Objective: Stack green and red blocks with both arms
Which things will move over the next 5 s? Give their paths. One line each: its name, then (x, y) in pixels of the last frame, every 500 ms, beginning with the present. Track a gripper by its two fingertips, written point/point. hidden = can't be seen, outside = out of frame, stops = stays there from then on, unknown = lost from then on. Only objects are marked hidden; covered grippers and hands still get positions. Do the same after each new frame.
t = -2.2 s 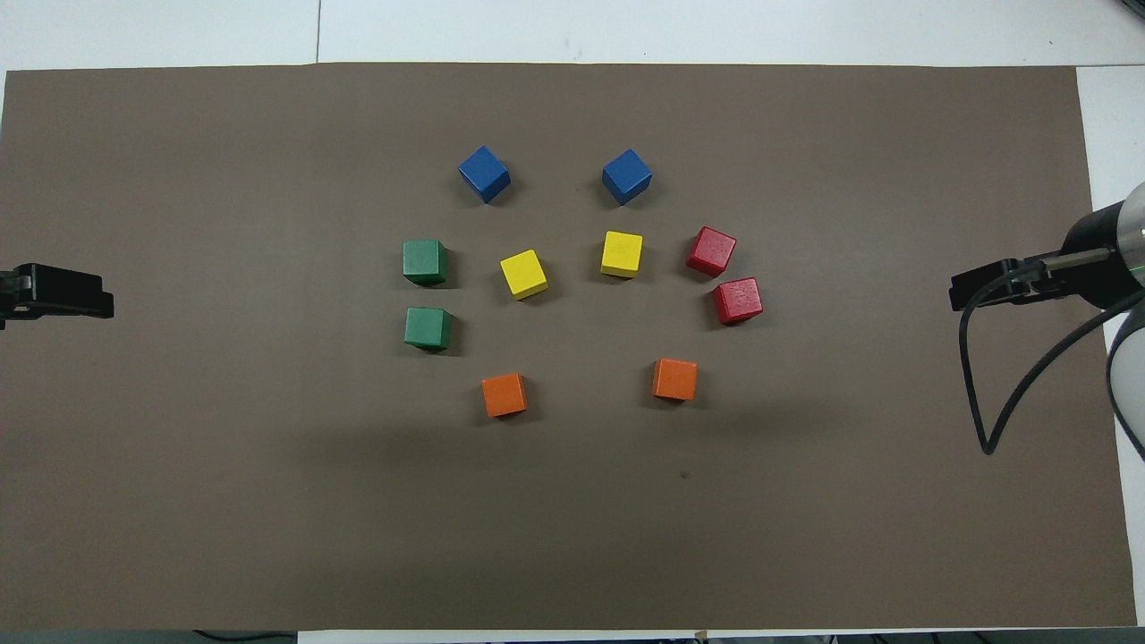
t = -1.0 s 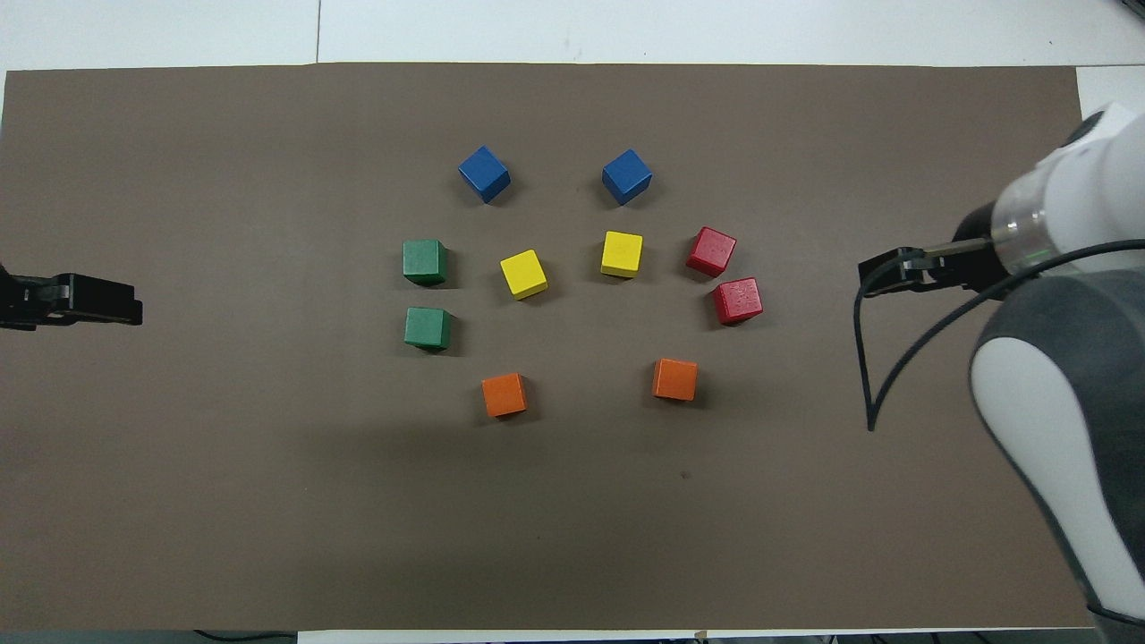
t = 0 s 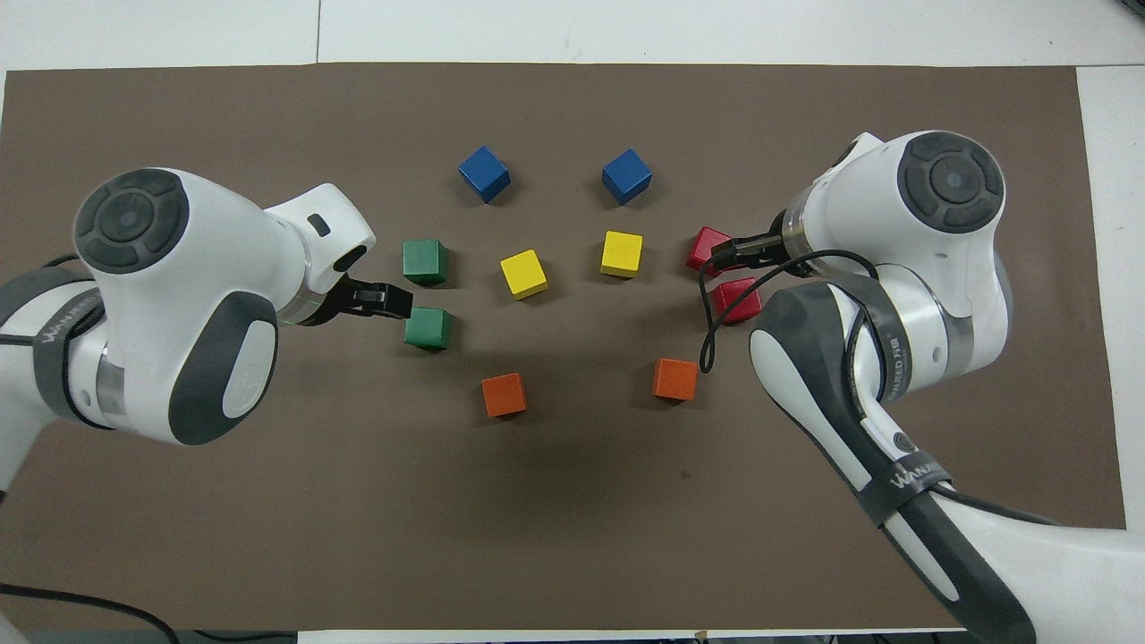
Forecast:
green block: (426, 327) (426, 327) (426, 327) (426, 327) (407, 328) (315, 330) (222, 332) (163, 335) (168, 342) (173, 348) (174, 349)
red block: (737, 301) (737, 301) (737, 301) (737, 301) (742, 298) (769, 287) (795, 276) (832, 268) (890, 268) (948, 268) (945, 270)
robot's left gripper: (402, 304)/(332, 298) (424, 311)/(358, 308) (449, 316)/(386, 315) (456, 322)/(394, 319) (445, 322)/(410, 320) (394, 304)/(357, 306) (226, 307)/(186, 308) (183, 333)/(145, 337) (190, 337)/(153, 340) (190, 341)/(154, 343) (195, 338)/(132, 341)
robot's right gripper: (794, 259)/(726, 269) (786, 275)/(720, 285) (775, 284)/(712, 294) (775, 288)/(713, 298) (773, 287)/(711, 296) (768, 290)/(707, 300) (758, 291)/(722, 296) (912, 241)/(870, 248) (1003, 247)/(962, 254) (977, 261)/(939, 267) (960, 266)/(923, 271)

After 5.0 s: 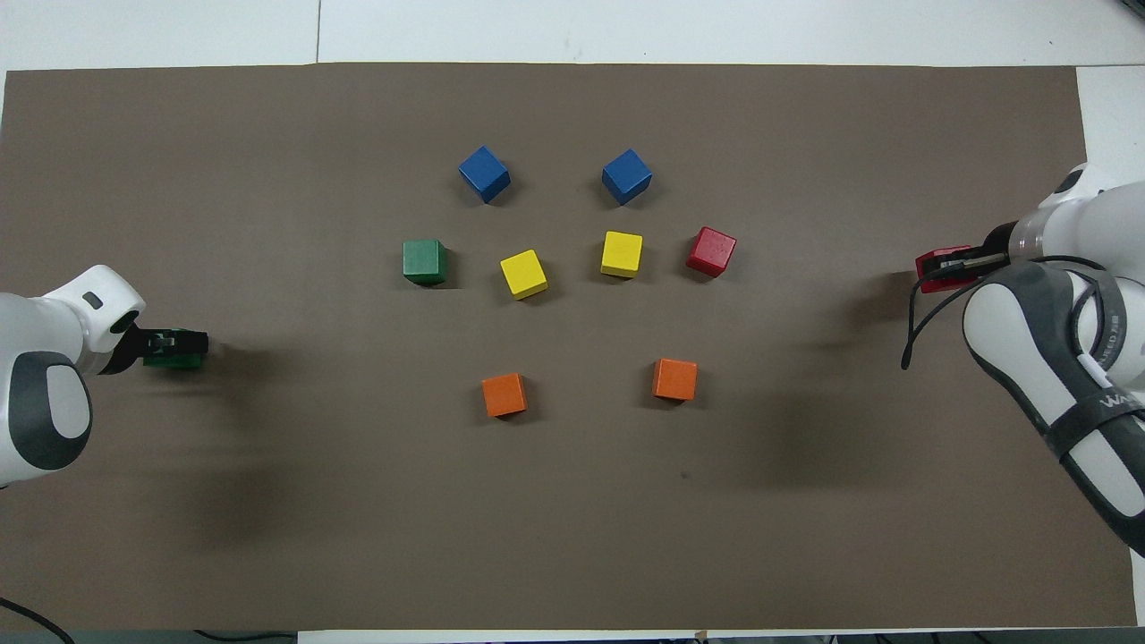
green block: (424, 261) (424, 261) (424, 261) (424, 261) (424, 261) (424, 261) (401, 254) (294, 253) (137, 285) (113, 314) (127, 329)
red block: (945, 270) (923, 278) (921, 279) (921, 279) (921, 279) (921, 279) (921, 279) hidden (921, 279) stops
robot's left gripper: (195, 338)/(131, 340) (194, 256)/(122, 251) (354, 229)/(285, 224) (439, 235)/(375, 230) (447, 238)/(385, 234) (448, 250)/(392, 250) (431, 245)/(396, 245) (294, 226)/(253, 228) (138, 281)/(97, 280) (145, 309)/(106, 310) (148, 315)/(109, 315)
robot's right gripper: (959, 266)/(922, 271) (947, 270)/(910, 275) (944, 272)/(908, 277) (941, 273)/(906, 277) (946, 272)/(902, 278) (976, 264)/(910, 274) (889, 231)/(813, 236) (772, 201)/(701, 202) (760, 212)/(695, 206) (761, 231)/(699, 212) (750, 239)/(691, 216)

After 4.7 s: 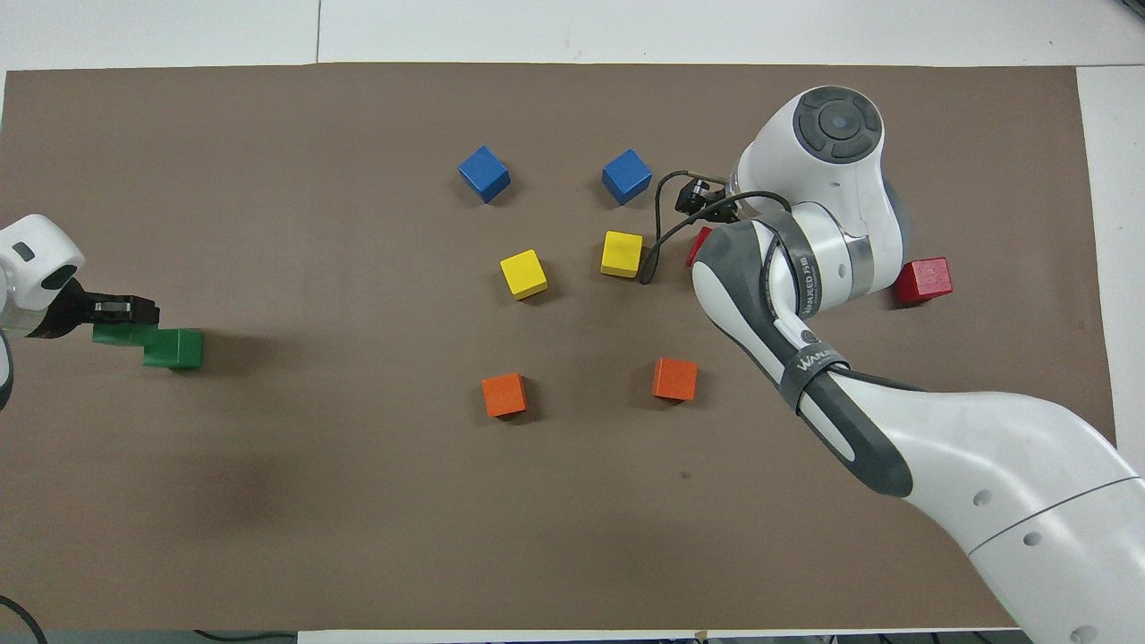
red block: (710, 250) (710, 250) (710, 250) hidden hidden (923, 234) (935, 245) (945, 257) (945, 269) stops
robot's left gripper: (146, 312)/(107, 313) (152, 316)/(113, 317) (160, 323)/(121, 323) (163, 326)/(125, 326) (164, 329)/(122, 328) (166, 322)/(100, 319) (109, 278)/(33, 273) (90, 253)/(4, 262) (82, 261)/outside (58, 302)/outside (84, 303)/outside
robot's right gripper: (756, 236)/(696, 215) (745, 241)/(687, 218) (736, 249)/(680, 227) (734, 246)/(699, 235) (852, 218)/(809, 214) (967, 234)/(924, 233) (968, 240)/(928, 241) (964, 247)/(925, 250) (969, 253)/(930, 258) (960, 263)/(922, 268) (957, 267)/(919, 272)

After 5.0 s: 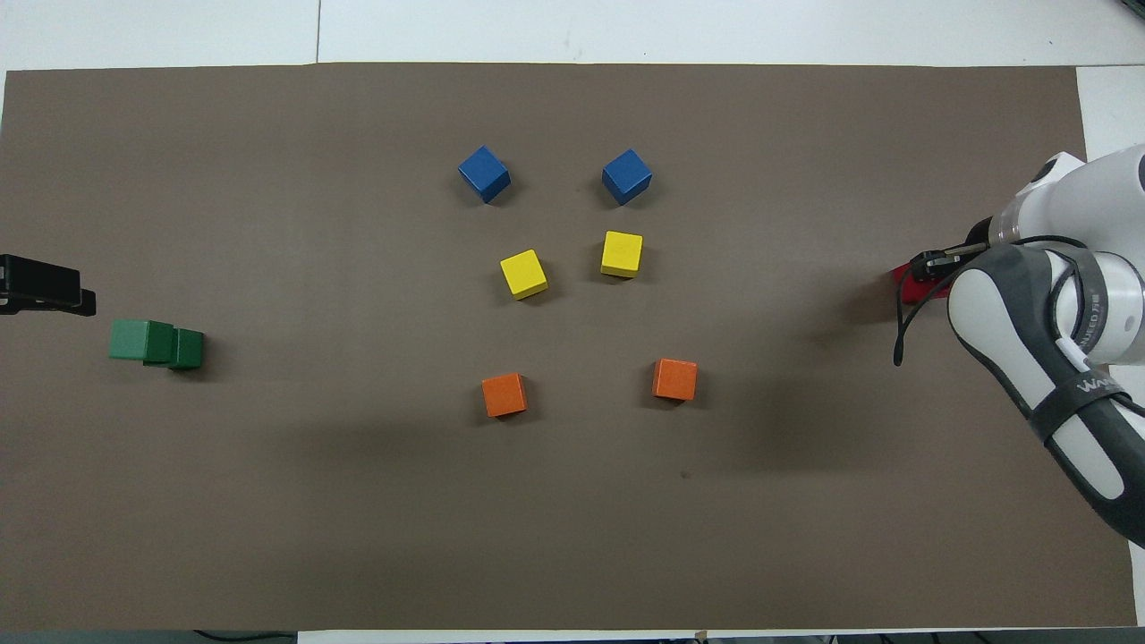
robot's right gripper: (957, 267)/(919, 272) (960, 266)/(922, 271) (965, 266)/(927, 271) (964, 266)/(926, 271) (960, 263)/(921, 268) (978, 259)/(912, 268) (1010, 256)/(938, 266) (1065, 259)/(980, 273) (1084, 302)/(992, 310) (1111, 331)/(1009, 340) (1122, 320)/(1019, 327)

